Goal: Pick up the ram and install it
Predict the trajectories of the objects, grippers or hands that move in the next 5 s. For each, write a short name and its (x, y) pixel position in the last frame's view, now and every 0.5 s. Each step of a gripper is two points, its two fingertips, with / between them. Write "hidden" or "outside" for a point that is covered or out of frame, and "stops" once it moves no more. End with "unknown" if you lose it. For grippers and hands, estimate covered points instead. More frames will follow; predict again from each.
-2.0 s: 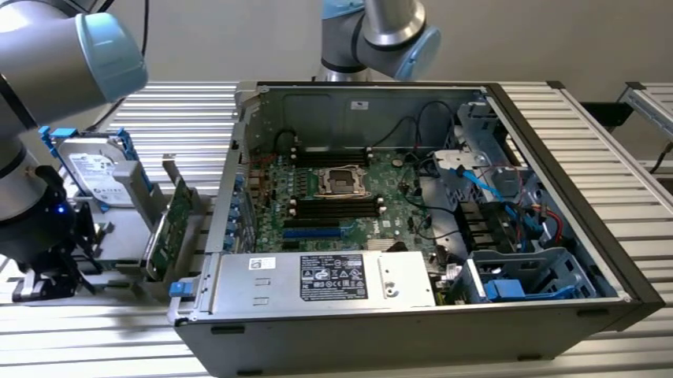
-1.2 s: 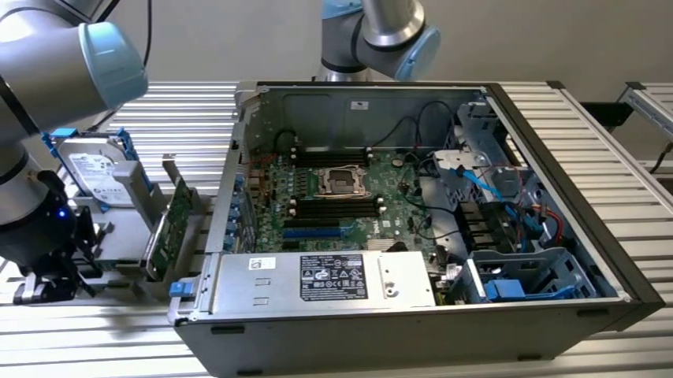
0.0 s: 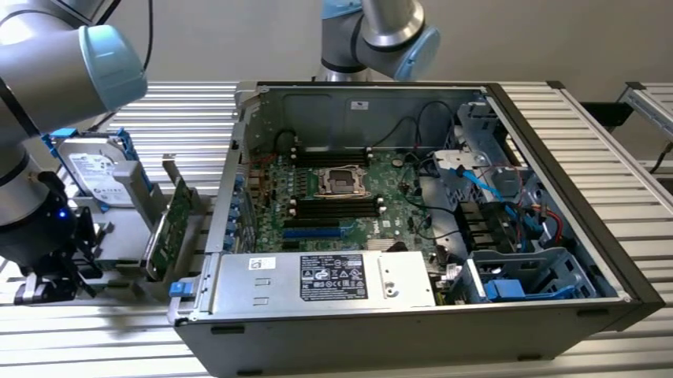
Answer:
green RAM stick: (80, 281) (80, 281) (80, 281) (80, 281) (80, 281) (80, 281) (80, 281) (80, 281) (80, 281) (72, 276) (65, 271)
gripper: (93, 280)/(86, 298) (92, 280)/(85, 298) (92, 280)/(85, 298) (92, 281)/(85, 298) (91, 284)/(86, 295) (90, 287)/(88, 292) (89, 288)/(88, 290) (89, 288)/(88, 290) (89, 288)/(88, 290) (86, 285)/(86, 287) (80, 278)/(79, 280)

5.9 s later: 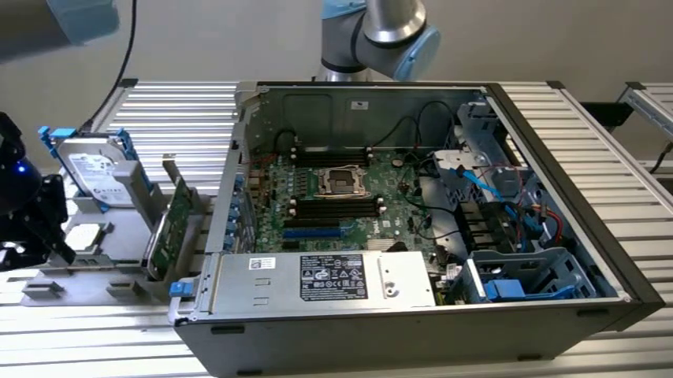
green RAM stick: (52, 261) (58, 251) (65, 240) (72, 230) (84, 219) (98, 208) (111, 197) (127, 189) (146, 183) (166, 178) (186, 173)
gripper: (64, 262)/(63, 264) (65, 252)/(64, 254) (72, 241)/(71, 244) (82, 230)/(81, 233) (93, 219)/(92, 221) (106, 207)/(105, 209) (121, 196)/(120, 198) (139, 185)/(138, 188) (159, 179)/(158, 181) (180, 174)/(180, 177) (202, 171)/(202, 173)

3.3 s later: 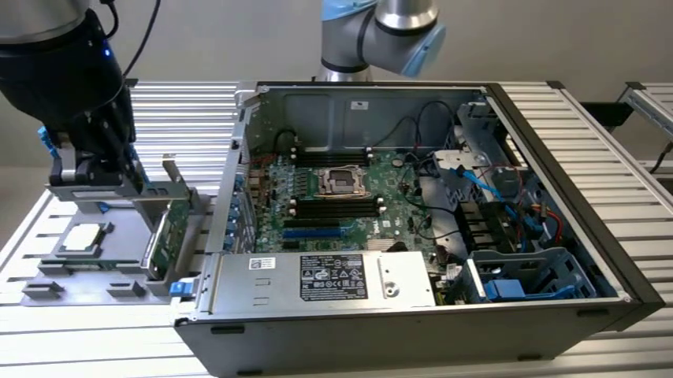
green RAM stick: (119, 191) (139, 186) (158, 180) (178, 174) (199, 172) (221, 170) (244, 168) (266, 167) (287, 167) (309, 166) (328, 165)
gripper: (131, 189)/(131, 191) (150, 181)/(150, 183) (172, 176)/(171, 178) (193, 172)/(193, 175) (215, 170)/(215, 172) (237, 168)/(237, 170) (259, 166)/(259, 168) (281, 165)/(281, 167) (302, 164)/(303, 166) (324, 163)/(324, 165) (344, 163)/(344, 165)

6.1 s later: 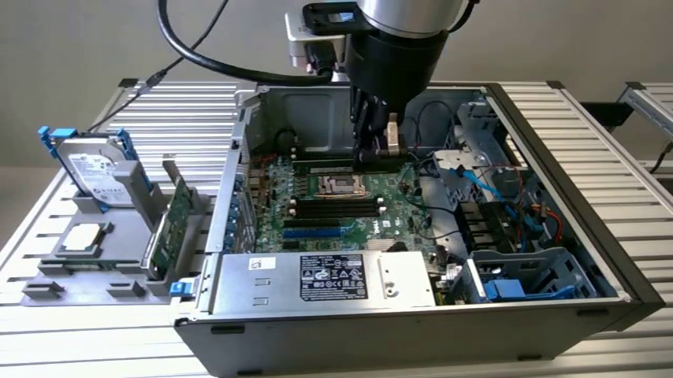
green RAM stick: (350, 166) (350, 169) (351, 172) (353, 168) (355, 159) (351, 153) (349, 150) stops
gripper: (360, 164)/(361, 166) (361, 166)/(361, 168) (361, 170)/(362, 172) (366, 168)/(366, 169) (366, 157)/(367, 159) (364, 150)/(364, 151) (356, 148)/(356, 149) stops

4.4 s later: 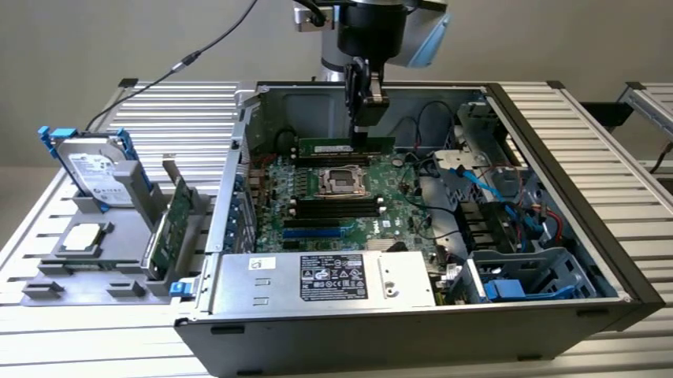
green RAM stick: (346, 147) (346, 147) (346, 147) (345, 148) (343, 151) (342, 155) (341, 161) (340, 166) (339, 172) (338, 177) (338, 181)
gripper: (356, 143)/(356, 144) (356, 143)/(356, 144) (356, 143)/(356, 144) (356, 143)/(356, 144) (354, 147)/(354, 148) (351, 152)/(351, 153) (349, 157)/(349, 158) (348, 164)/(348, 165) (348, 170)/(348, 171) (347, 175)/(348, 176) (347, 179)/(347, 181)

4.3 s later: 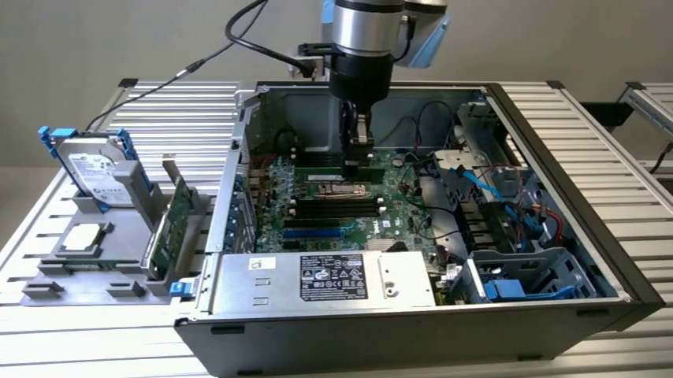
green RAM stick: (339, 175) (338, 179) (338, 183) (338, 187) (338, 191) (338, 193) (338, 194) stops
gripper: (348, 173)/(348, 174) (347, 178)/(348, 179) (347, 182)/(347, 183) (346, 186)/(347, 187) (346, 189)/(346, 191) (346, 189)/(346, 190) (346, 191)/(346, 192) (346, 193)/(347, 195) stops

